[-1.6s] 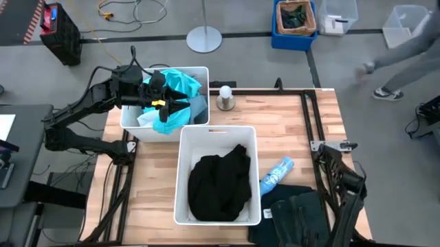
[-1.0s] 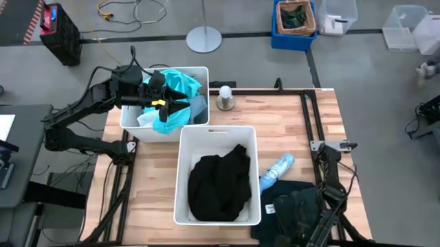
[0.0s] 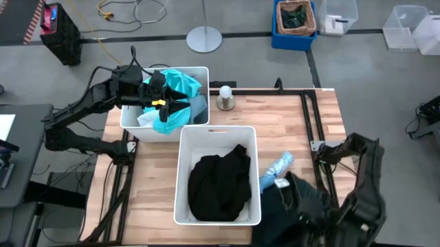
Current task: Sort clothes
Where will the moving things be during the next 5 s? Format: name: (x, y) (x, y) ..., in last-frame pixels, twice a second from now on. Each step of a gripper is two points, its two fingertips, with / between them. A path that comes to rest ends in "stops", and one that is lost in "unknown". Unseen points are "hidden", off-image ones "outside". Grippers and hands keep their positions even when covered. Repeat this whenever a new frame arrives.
dark blue jeans: (289, 214) (280, 190) (270, 167) (261, 143) (229, 144) (199, 153) (211, 169) (215, 172) (220, 176) (224, 179) (225, 180)
light blue spray can: (274, 173) hidden hidden hidden hidden (258, 164) (263, 163) (266, 164) (268, 164) (271, 164) (272, 164)
robot's left gripper: (187, 97)/(189, 104) (187, 97)/(189, 104) (188, 96)/(190, 104) (189, 90)/(191, 97) (190, 84)/(191, 91) (184, 75)/(184, 83) (175, 72)/(174, 80) (177, 74)/(176, 81) (180, 76)/(180, 83) (181, 86)/(182, 94) (177, 89)/(178, 98)
robot's right gripper: (299, 223)/(300, 221) (296, 192)/(296, 190) (292, 164)/(291, 162) (270, 137)/(270, 134) (230, 127)/(230, 124) (214, 147)/(215, 145) (251, 161)/(251, 159) (251, 170)/(252, 168) (226, 181)/(225, 177) (226, 192)/(225, 176) (230, 172)/(229, 161)

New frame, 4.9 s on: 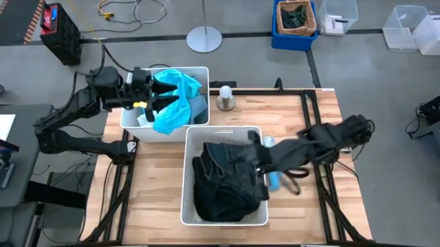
robot's left gripper: (177, 88)/(179, 97) (176, 110)/(176, 110) (166, 117)/(166, 117) (160, 117)/(160, 117) (160, 117)/(160, 117) (161, 121)/(161, 121) (168, 130)/(168, 130) (172, 144)/(172, 144) (168, 156)/(168, 156) stops
robot's right gripper: (229, 179)/(228, 164) (221, 150)/(221, 150) (189, 148)/(189, 148) (219, 132)/(219, 132) (253, 126)/(253, 126) (268, 132)/(268, 132) (271, 142)/(271, 142) (270, 150)/(270, 150) (270, 154)/(270, 154) stops

